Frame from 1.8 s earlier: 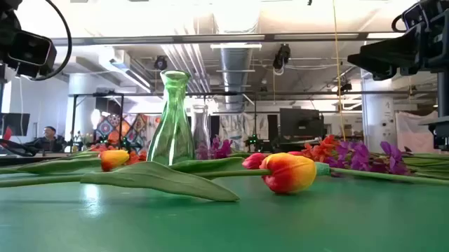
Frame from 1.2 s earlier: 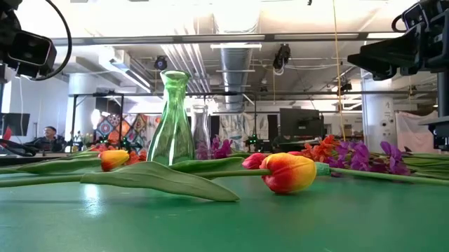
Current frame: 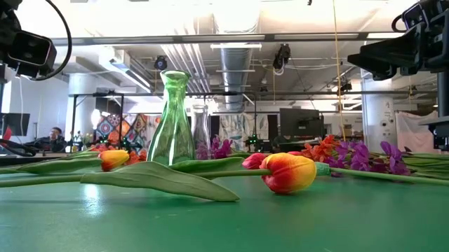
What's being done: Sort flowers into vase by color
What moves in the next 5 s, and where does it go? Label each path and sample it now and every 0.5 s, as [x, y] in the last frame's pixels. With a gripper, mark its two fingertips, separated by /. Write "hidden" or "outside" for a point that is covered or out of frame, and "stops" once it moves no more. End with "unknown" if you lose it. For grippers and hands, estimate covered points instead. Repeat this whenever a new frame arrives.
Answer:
robot's left gripper: outside outside outside [26, 46]/outside [103, 71]/[110, 51] [114, 46]/[109, 21] [118, 59]/[116, 33] [117, 56]/[114, 28] [57, 107]/[60, 98] [35, 138]/[42, 141] [29, 164]/[36, 171]
robot's right gripper: [360, 62]/[347, 68] [360, 62]/[347, 68] [360, 62]/[347, 68] [360, 62]/[347, 68] [356, 56]/[346, 68] [341, 45]/[340, 64] [336, 58]/[335, 74] outside/[328, 13] [329, 19]/[324, 36] stops

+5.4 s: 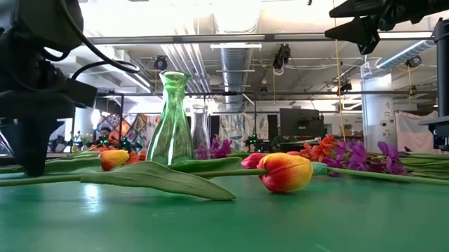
orange-yellow tulip: [74, 165] [69, 162] [89, 83] [152, 31] [186, 23] [190, 35] [199, 53] [207, 65] [217, 77] stops
robot's left gripper: [27, 174]/[33, 179] [30, 170]/[30, 170] [125, 56]/[125, 56] outside [184, 4]/[184, 4] [196, 36]/[196, 36] [199, 59]/[201, 57] [194, 74]/[199, 66] [169, 90]/[175, 80] [125, 95]/[132, 80] [117, 94]/[123, 79]
robot's right gripper: [329, 17]/[324, 34] [329, 17]/[324, 35] [329, 20]/[325, 37] [330, 22]/[325, 38] [326, 28]/[324, 42] [325, 29]/[325, 43] [327, 34]/[326, 47] [327, 35]/[326, 48] [326, 37]/[326, 49] [322, 53]/[325, 64] [357, 67]/[356, 80]

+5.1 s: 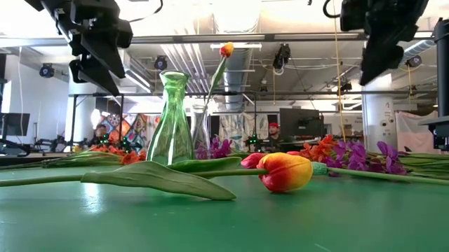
purple flower bunch: [393, 162] [393, 162] [393, 162] [393, 162] [389, 161] [380, 157] [359, 104] [340, 21] [265, 14] [224, 22] [192, 30]
robot's left gripper: [117, 93]/[122, 78] [119, 94]/[125, 81] [116, 92]/[122, 78] [108, 81]/[112, 64] [111, 78]/[116, 63] [110, 83]/[115, 69] [114, 87]/[118, 75] [122, 76]/[126, 62] [93, 93]/[97, 82] [81, 99]/[86, 91] [85, 98]/[90, 91]
robot's right gripper: [367, 71]/[365, 85] [397, 88]/[395, 104] outside outside outside outside [438, 116]/[437, 117] [326, 10]/[325, 11] outside outside outside

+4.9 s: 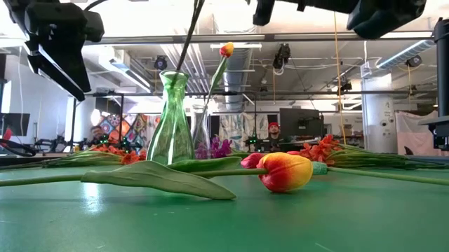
robot's left gripper: [84, 98]/[89, 91] [88, 97]/[94, 90] [87, 97]/[95, 90] [90, 96]/[101, 90] [91, 97]/[103, 91] [92, 97]/[103, 91] [94, 99]/[106, 94] [87, 113]/[99, 111] [78, 123]/[92, 128] [82, 131]/[93, 139] [77, 142]/[90, 146]
robot's right gripper: outside outside outside/[202, 13] [217, 10]/[223, 33] [257, 31]/[259, 54] [290, 69]/[294, 82] [308, 89]/[313, 97] [309, 91]/[314, 99] [307, 92]/[313, 98] [307, 93]/[313, 99] [309, 97]/[315, 102]

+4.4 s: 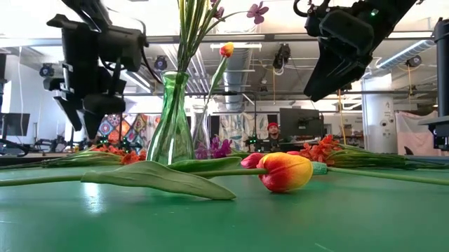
orange flower bunch: [100, 157] [100, 157] [100, 157] [100, 157] [102, 154] [111, 141] [138, 69] [138, 20] [140, 17] [162, 20] [172, 22]
robot's left gripper: [79, 130]/[90, 138] [81, 138]/[92, 143] [71, 153]/[84, 157] [73, 160]/[82, 163] [78, 161]/[78, 161] [95, 142]/[95, 142] [135, 71]/[135, 71] outside outside outside outside

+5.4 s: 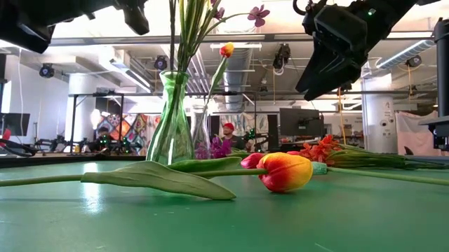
orange flower bunch: [173, 25] [172, 27] [172, 28] [172, 29] [172, 30] [170, 35] stops
robot's left gripper: outside outside outside outside [174, 1]/outside [178, 31]/[168, 8] [171, 47]/[158, 22] [138, 73]/[120, 50] [116, 94]/[108, 80] [122, 76]/[122, 70] [124, 74]/[125, 68]
robot's right gripper: [299, 89]/[306, 98] [299, 89]/[306, 98] [299, 89]/[306, 98] [299, 89]/[306, 98] [299, 89]/[306, 98] [299, 89]/[306, 98] [299, 89]/[306, 98] [301, 88]/[308, 98] [306, 90]/[318, 97] [300, 103]/[309, 106] [300, 116]/[315, 118]

